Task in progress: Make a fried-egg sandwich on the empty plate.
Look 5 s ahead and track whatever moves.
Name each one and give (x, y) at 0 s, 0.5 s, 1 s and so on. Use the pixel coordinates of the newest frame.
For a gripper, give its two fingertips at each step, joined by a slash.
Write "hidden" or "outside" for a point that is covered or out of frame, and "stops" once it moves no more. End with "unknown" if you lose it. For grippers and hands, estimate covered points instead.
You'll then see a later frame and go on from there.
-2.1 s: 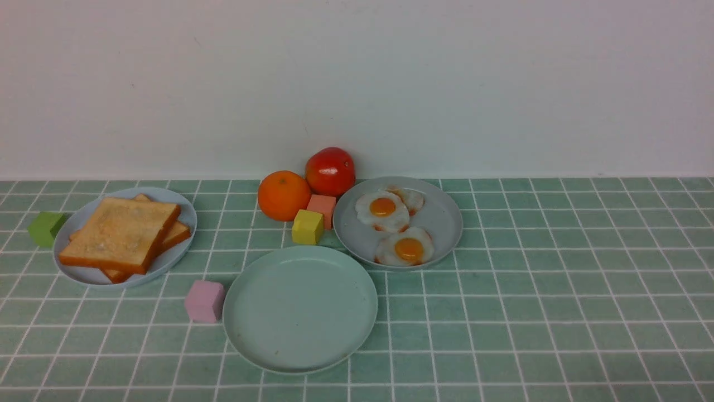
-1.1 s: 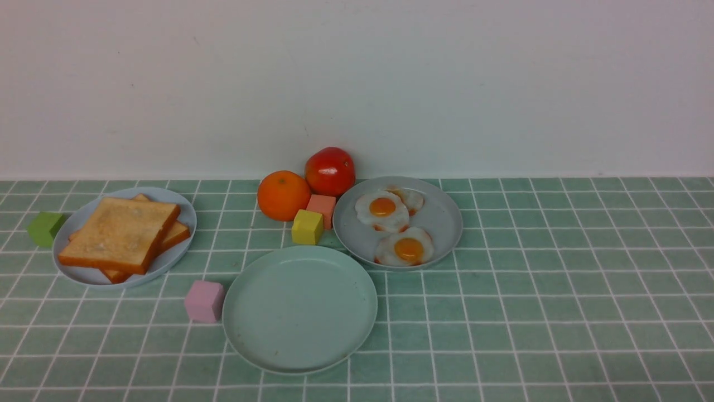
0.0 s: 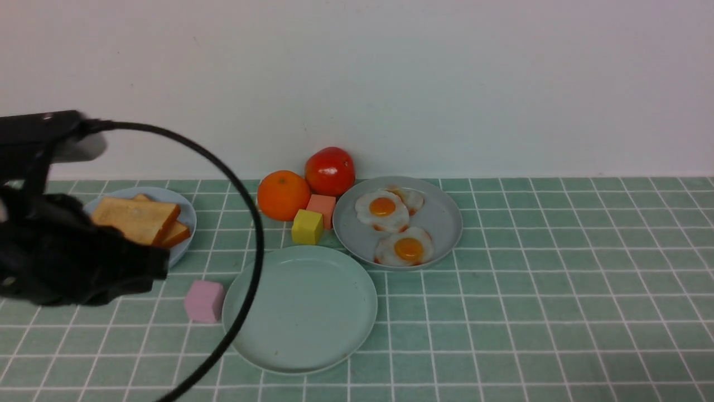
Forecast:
slice of toast: (121, 233) (121, 233) (121, 233) (120, 234) (139, 241) (244, 274) (294, 298) (303, 312) stops
robot's left gripper: (145, 278)/(145, 278) (116, 248)/(116, 248) (124, 243)/(146, 246) (127, 246)/(158, 254) (135, 248)/(137, 248) (234, 260)/(237, 261) (311, 317)/(314, 319) (293, 291)/(333, 324) (165, 162)/(165, 162) (82, 268)/(82, 268) (102, 269)/(102, 269)
robot's right gripper: outside outside (669, 317)/(670, 315) (655, 310)/(657, 308) (657, 315)/(659, 313) (657, 316)/(660, 313) (660, 330)/(664, 324) (601, 331)/(638, 305) (475, 238)/(511, 234) (401, 205)/(428, 210) (390, 206)/(415, 213)

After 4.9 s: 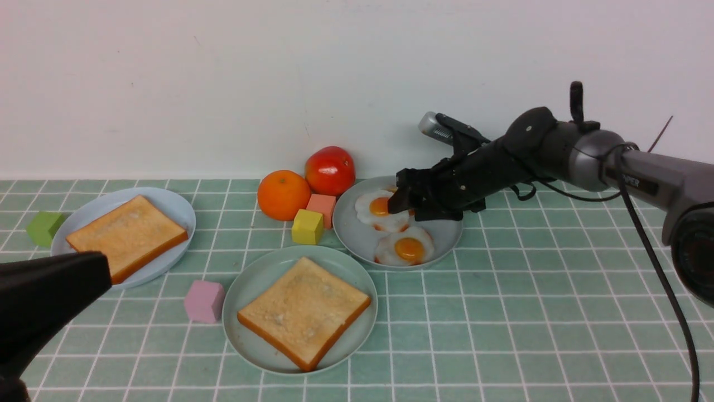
fried egg: (382, 210) (380, 210) (379, 210) (378, 210) (375, 210) (379, 203) (412, 182) (414, 180) (391, 190) (331, 239) (289, 283)
robot's left gripper: (102, 268)/(102, 268) (102, 269)/(102, 269) (102, 267)/(102, 267) (103, 267)/(103, 268) (103, 268)/(104, 268) (102, 268)/(104, 268) (99, 264)/(101, 265) (89, 280)/(92, 282) (82, 280)/(87, 282) (65, 263)/(70, 265) (63, 261)/(69, 264)
robot's right gripper: (390, 208)/(415, 215) (388, 204)/(413, 213) (386, 210)/(408, 218) (389, 215)/(405, 220) (393, 215)/(403, 219) (394, 211)/(396, 212) (425, 170)/(426, 170) (424, 179)/(425, 179) (413, 162)/(414, 162) (345, 230)/(346, 230) (293, 269)/(294, 269)

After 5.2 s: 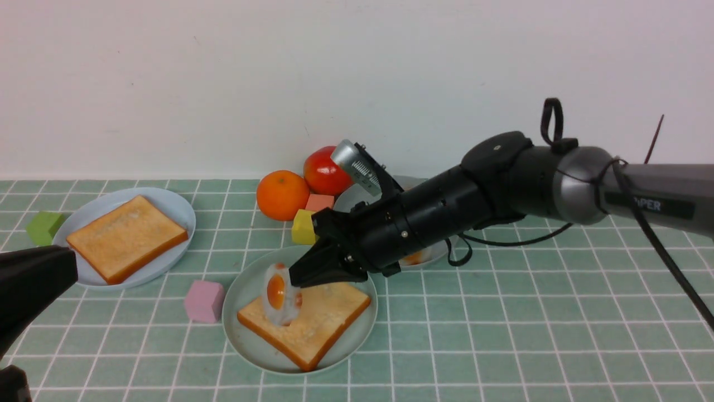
slice of toast: (127, 238) (127, 238) (127, 238) (127, 238) (127, 238) (127, 238) (128, 219) (131, 189) (285, 279) (299, 294) (301, 296)
fried egg: (281, 294) (289, 299) (298, 305) (305, 309) (305, 309) (305, 309) (305, 309) (305, 309) (305, 309) hidden hidden
robot's left gripper: (63, 261)/(69, 264) (63, 261)/(69, 264) (67, 266)/(75, 269) (170, 320)/(174, 322) (136, 237)/(136, 237) (111, 247)/(135, 259) (115, 262)/(133, 274) (135, 211)/(140, 214) (289, 305)/(294, 308) (302, 320)/(306, 324) (297, 313)/(321, 329)
robot's right gripper: (292, 278)/(293, 279) (302, 282)/(305, 283) (324, 279)/(350, 287) (524, 196)/(525, 196) (684, 289)/(686, 288) (713, 313)/outside (703, 318)/(705, 316) (699, 318)/(701, 316) (695, 309)/(698, 307) (691, 313)/(694, 311) (688, 314)/(691, 312)

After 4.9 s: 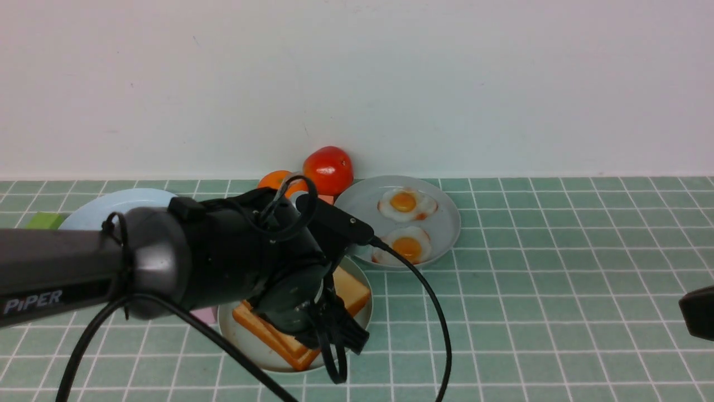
robot's left gripper: (299, 315)/(319, 327) (303, 263)/(320, 271) (142, 280)/(142, 280) (69, 389)/(69, 389) (77, 401)/(77, 401) outside (75, 401)/outside (75, 401)/outside (6, 371)/(6, 371) outside outside
robot's right gripper: (689, 314)/(692, 312) (691, 315)/(695, 312) outside outside outside outside outside stops

